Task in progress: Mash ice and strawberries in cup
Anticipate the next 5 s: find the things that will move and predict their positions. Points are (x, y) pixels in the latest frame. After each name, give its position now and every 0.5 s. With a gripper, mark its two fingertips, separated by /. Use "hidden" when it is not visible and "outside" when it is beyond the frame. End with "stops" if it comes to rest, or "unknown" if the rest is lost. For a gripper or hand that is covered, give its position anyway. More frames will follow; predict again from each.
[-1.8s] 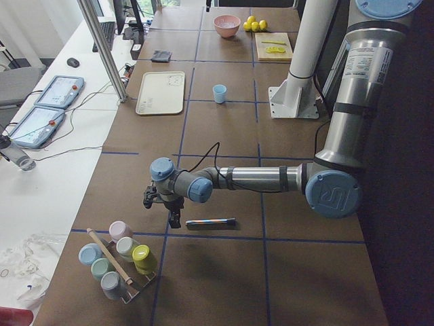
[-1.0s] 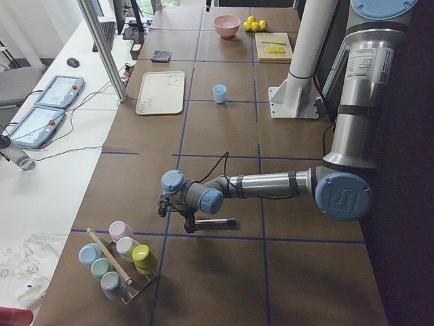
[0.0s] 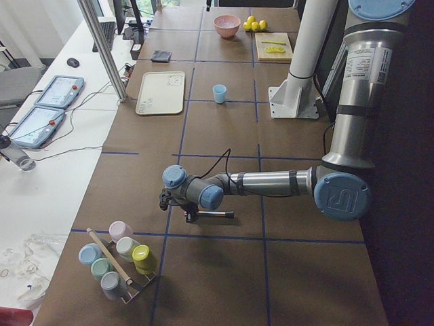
steel muddler with black tip: (210, 214) (207, 168) (205, 123) (203, 77) (206, 72) (210, 70) (213, 71) (216, 75) (218, 77) (216, 69) (214, 61)
robot's left gripper: (197, 218)/(198, 212) (191, 161)/(193, 156) (189, 100)/(192, 96) (196, 69)/(199, 67) (201, 60)/(205, 58) (205, 61)/(208, 59) (207, 61)/(211, 58) (210, 65)/(214, 63) (213, 70)/(216, 68) (214, 70)/(217, 68) (210, 54)/(214, 52)

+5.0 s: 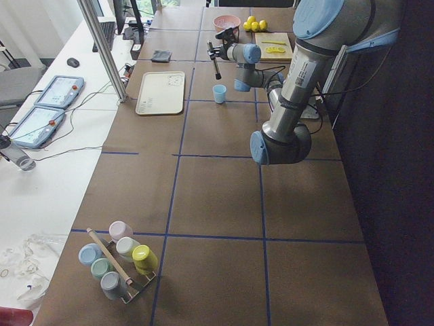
steel muddler with black tip: (214, 60) (207, 81) (200, 102) (203, 152) (206, 192) (209, 210) (211, 215) (212, 219) (212, 222) stops
robot's left gripper: (209, 53)/(213, 51) (197, 59)/(200, 57) (190, 96)/(193, 92) (191, 153)/(192, 148) (195, 202)/(196, 196) (197, 215)/(197, 209) (199, 220)/(200, 215) (199, 223)/(200, 218) (199, 228)/(200, 218) (189, 217)/(192, 199) (176, 216)/(182, 193)
robot's right gripper: (207, 9)/(209, 5) (207, 9)/(209, 5) (208, 10)/(210, 6) (208, 10)/(210, 6) (208, 10)/(209, 6) (208, 10)/(209, 6) (208, 10)/(209, 6) (208, 10)/(209, 6) (208, 9)/(209, 5) (207, 9)/(209, 5) outside

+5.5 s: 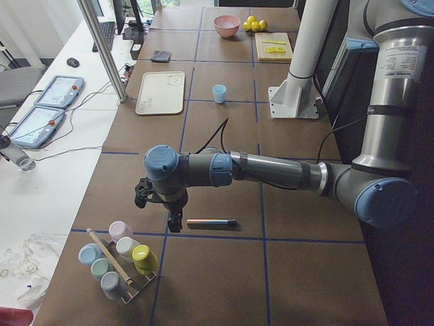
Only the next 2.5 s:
robot's left gripper: (179, 227)/(183, 202) (187, 227)/(188, 202) (189, 213)/(190, 188) (191, 208)/(194, 184) (190, 204)/(194, 180) (192, 202)/(196, 179)

